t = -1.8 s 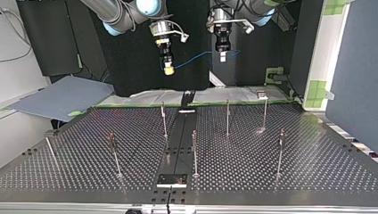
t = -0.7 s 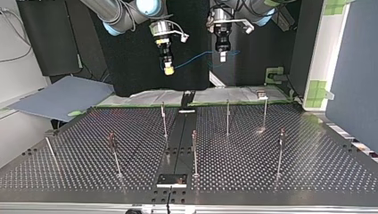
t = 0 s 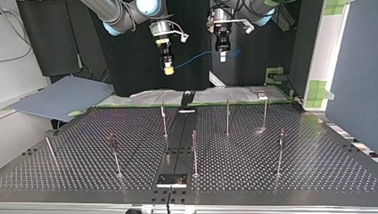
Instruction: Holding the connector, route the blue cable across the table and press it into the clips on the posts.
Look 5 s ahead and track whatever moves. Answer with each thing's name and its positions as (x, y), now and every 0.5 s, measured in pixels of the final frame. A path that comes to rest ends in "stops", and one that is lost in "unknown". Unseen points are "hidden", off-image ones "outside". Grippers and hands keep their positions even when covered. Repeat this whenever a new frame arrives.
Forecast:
blue cable with connector: (209, 53) (210, 52) (210, 49) (210, 46) (211, 46) (217, 52) (226, 61) (237, 70) (248, 79) (255, 90) (262, 100)
robot's left gripper: (223, 61) (223, 61) (223, 61) (231, 55) (230, 56) (237, 63) (243, 73) (254, 82) (272, 88) (277, 102) (287, 113)
robot's right gripper: (170, 71) (176, 65) (177, 58) (173, 60) (173, 61) (179, 75) (183, 86) (190, 90) (200, 95) (206, 104) (211, 112)

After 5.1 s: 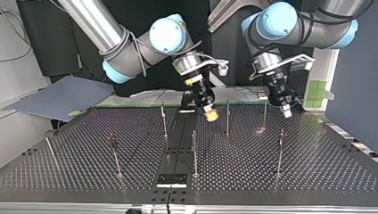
blue cable with connector: (263, 102) (269, 111) (274, 121) (279, 126) (279, 131) (276, 134) (276, 134) (276, 132) stops
robot's left gripper: (289, 116) (294, 124) (306, 135) (312, 144) (313, 152) (310, 156) (309, 154) (303, 147) (298, 134) (296, 119) (300, 122)
robot's right gripper: (212, 114) (218, 123) (222, 136) (224, 135) (223, 139) (218, 144) (218, 142) (217, 135) (215, 134) stops

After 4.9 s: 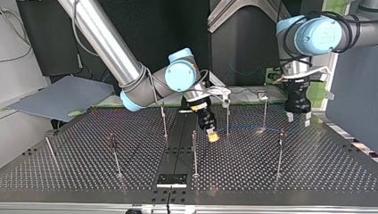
blue cable with connector: (275, 129) (274, 129) (273, 129) (272, 129) (271, 130) (270, 130) (270, 128) (269, 123) (268, 117) (266, 111) (264, 108)
robot's left gripper: (301, 123) (296, 114) (274, 122) (267, 128) (259, 140) (260, 147) (264, 142) (261, 128) (256, 113) (251, 106) (245, 101)
robot's right gripper: (214, 134) (212, 135) (210, 135) (209, 136) (208, 136) (207, 137) (206, 136) (205, 125) (200, 116) (201, 109) (201, 104)

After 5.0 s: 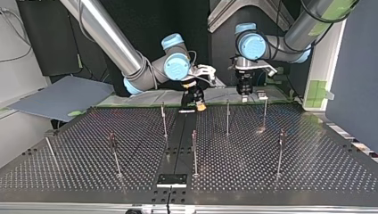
blue cable with connector: (264, 108) (262, 109) (260, 111) (258, 112) (257, 113) (256, 113) (256, 111) (254, 108) (252, 107) (250, 107) (248, 108)
robot's left gripper: (245, 101) (242, 103) (242, 111) (241, 117) (245, 126) (245, 121) (245, 115) (242, 106) (235, 94) (221, 97) (209, 104)
robot's right gripper: (201, 104) (198, 106) (195, 110) (190, 115) (184, 118) (184, 118) (185, 118) (185, 117) (183, 117) (182, 117) (180, 118)

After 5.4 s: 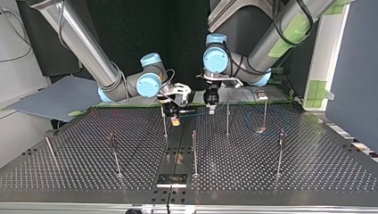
blue cable with connector: (246, 108) (246, 109) (246, 109) (246, 109) (243, 110) (239, 111) (236, 114) (234, 119) (232, 122) (230, 124) (228, 128)
robot's left gripper: (210, 110) (211, 114) (212, 120) (213, 119) (212, 119) (215, 118) (219, 125) (218, 138) (215, 136) (213, 138) (216, 150)
robot's right gripper: (177, 119) (179, 119) (179, 119) (178, 119) (174, 126) (171, 127) (162, 131) (158, 134) (155, 135) (156, 134) (150, 139)

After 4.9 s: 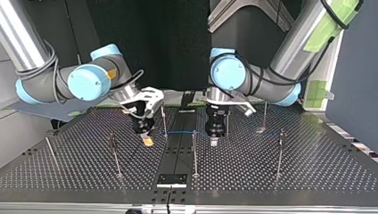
blue cable with connector: (229, 126) (225, 134) (224, 135) (223, 131) (220, 123) (220, 120) stops
robot's left gripper: (214, 145) (220, 160) (222, 160) (221, 149) (216, 135) (210, 125) (197, 123) (182, 121) (178, 131) (174, 148) (173, 149)
robot's right gripper: (152, 137) (143, 145) (137, 146) (137, 147) (133, 148) (134, 147) (135, 146) (132, 147) stops

